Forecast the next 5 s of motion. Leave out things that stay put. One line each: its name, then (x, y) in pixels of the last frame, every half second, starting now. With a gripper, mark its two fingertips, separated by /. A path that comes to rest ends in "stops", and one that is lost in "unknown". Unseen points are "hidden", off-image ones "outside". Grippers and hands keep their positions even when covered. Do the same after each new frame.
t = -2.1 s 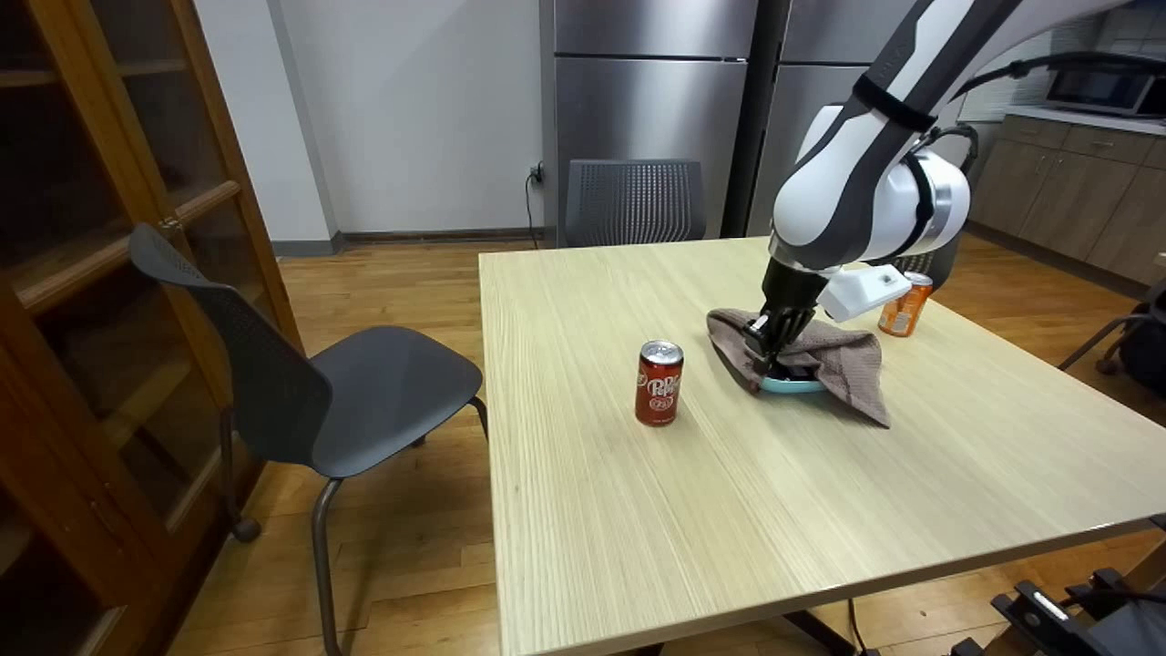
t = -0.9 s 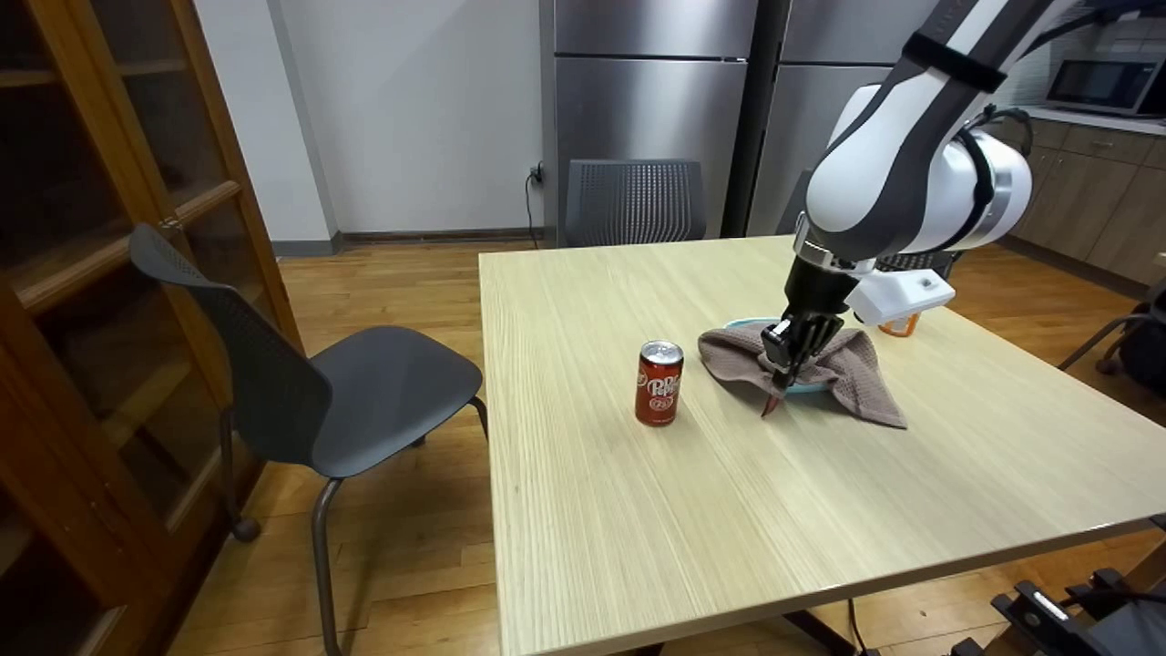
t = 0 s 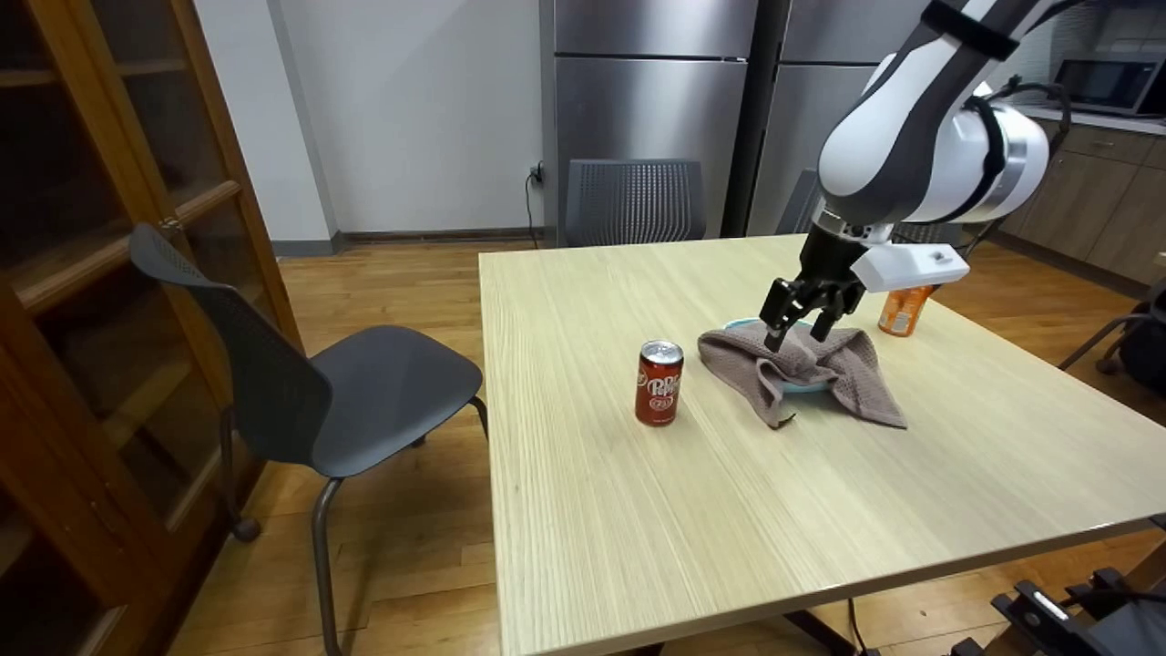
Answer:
gripper: (812, 338)/(773, 349) (820, 296)/(775, 304) (801, 287)/(760, 293) (794, 308)/(760, 311) (789, 322)/(758, 326) (786, 324)/(757, 327) (787, 323)/(764, 325) (788, 326)/(766, 325) (784, 333)/(764, 332) stops

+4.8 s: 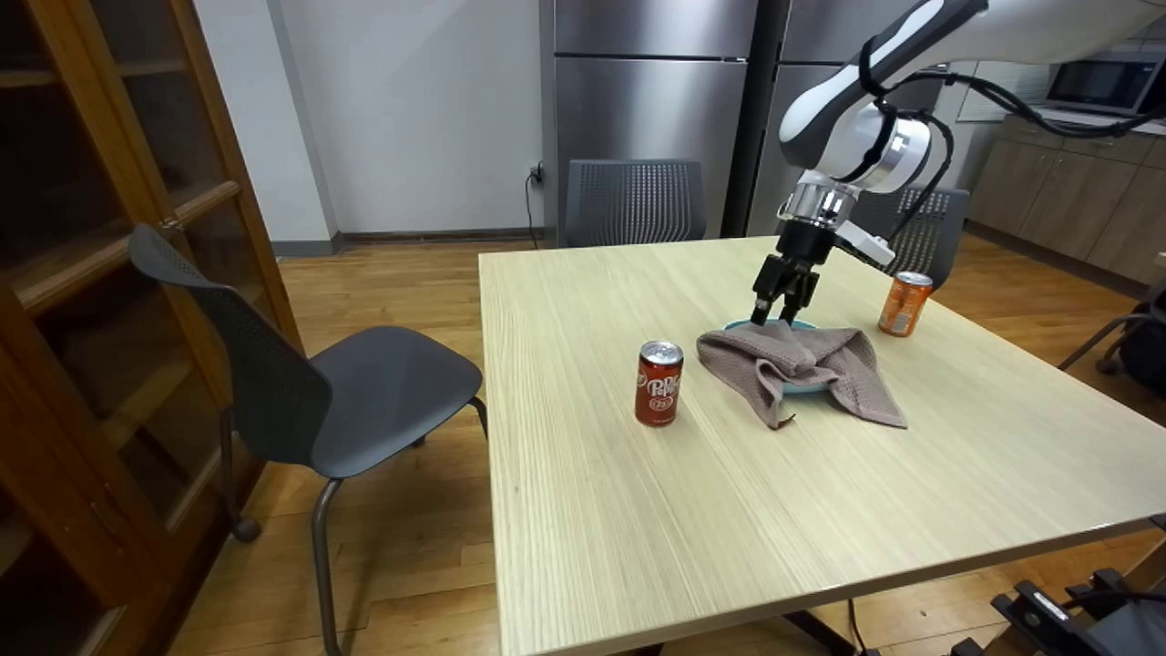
gripper: (780, 329)/(759, 326) (773, 334)/(762, 333) (769, 335)/(768, 335) (774, 322)/(773, 321) (786, 291)/(785, 290) (793, 272)/(792, 271) (798, 261)/(797, 261) (806, 264)/(805, 264) (803, 274)/(801, 274) (802, 276)/(787, 276) (810, 266)/(775, 266)

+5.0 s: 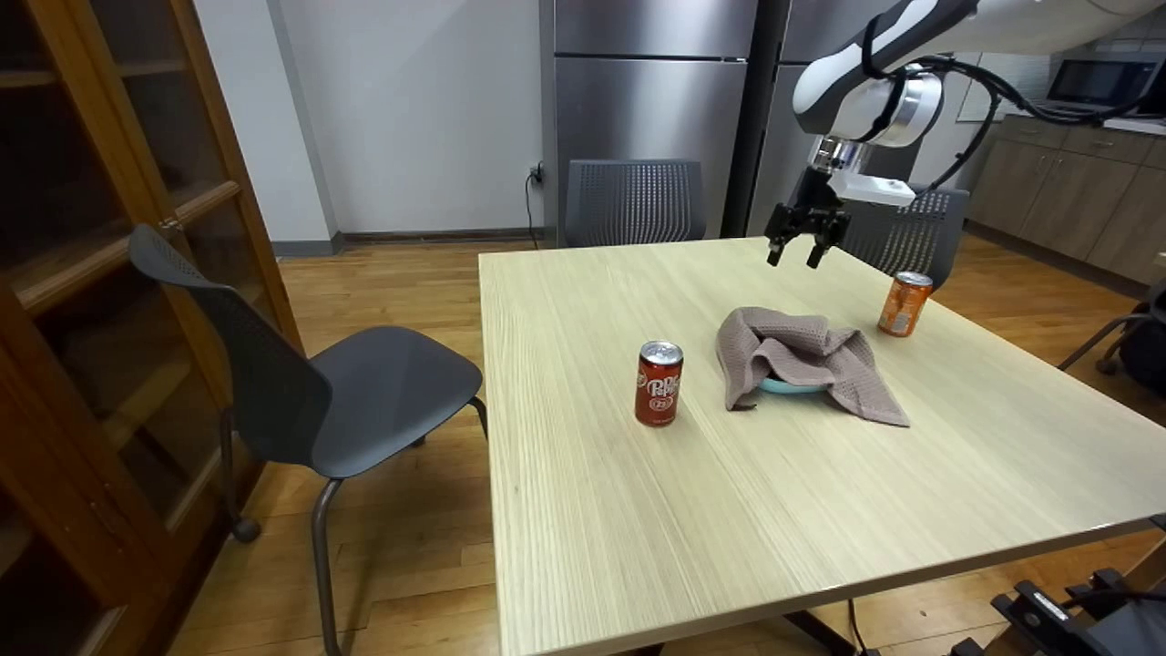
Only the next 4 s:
gripper: (810, 266)/(775, 266) (808, 261)/(770, 261) (825, 263)/(784, 263) (856, 273)/(809, 273) (906, 309)/(852, 311) (952, 343)/(893, 346) (966, 346)/(904, 350) stops

